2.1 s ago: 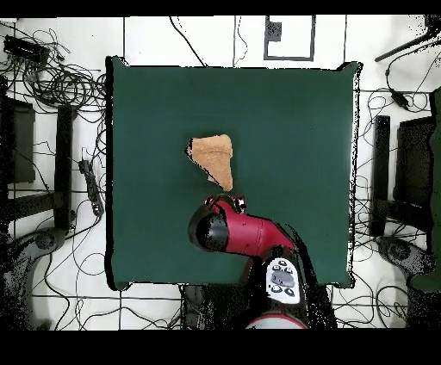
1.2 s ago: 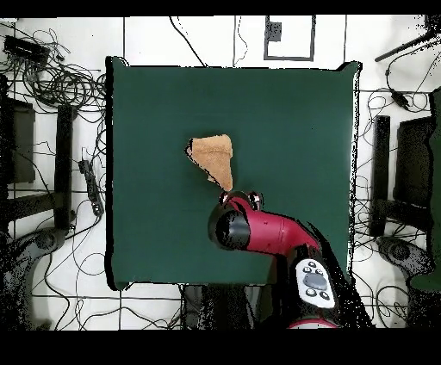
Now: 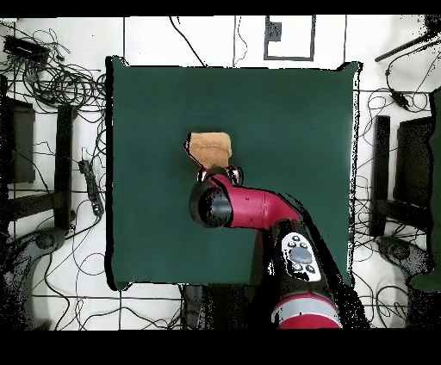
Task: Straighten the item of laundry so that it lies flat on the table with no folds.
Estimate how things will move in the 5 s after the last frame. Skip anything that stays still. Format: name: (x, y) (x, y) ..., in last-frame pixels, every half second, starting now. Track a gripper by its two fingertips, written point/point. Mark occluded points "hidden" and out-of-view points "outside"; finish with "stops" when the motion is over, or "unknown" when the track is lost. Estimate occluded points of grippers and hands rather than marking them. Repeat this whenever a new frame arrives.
tan towel: (212, 155) (209, 153) (205, 155) (203, 156) (201, 155) (199, 154) (201, 149) (203, 145) (206, 142) (210, 134) (223, 130)
gripper: (214, 165)/(228, 165) (208, 163)/(222, 162) (201, 167)/(214, 166) (205, 165)/(207, 165) (204, 165)/(205, 165) (199, 165)/(201, 165) (200, 159)/(201, 159) (201, 155)/(203, 155) (205, 153)/(207, 153) (208, 146)/(210, 146) (224, 138)/(226, 138)

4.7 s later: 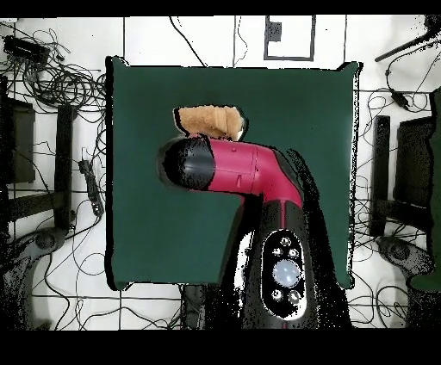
tan towel: (212, 131) (231, 129) (245, 130) (248, 135) (245, 139) (244, 145) (244, 151) (240, 159) (233, 169) (227, 174) (226, 173)
gripper: (210, 143)/(212, 143) (232, 138)/(234, 138) (246, 142)/(248, 142) (249, 146)/(251, 146) (246, 149)/(248, 149) (245, 156)/(246, 155) (244, 160)/(246, 160) (242, 169)/(244, 169) (232, 183)/(234, 183) (228, 185)/(229, 185) (224, 186)/(232, 186)

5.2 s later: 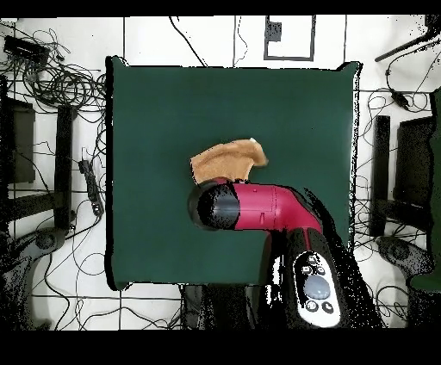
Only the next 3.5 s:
gripper: (221, 187)/(235, 185) (222, 189)/(237, 188) (222, 188)/(237, 187) (231, 173)/(246, 173) (245, 159)/(260, 161) (252, 165)/(266, 169) (266, 176)/(280, 181) (297, 184)/(310, 190)

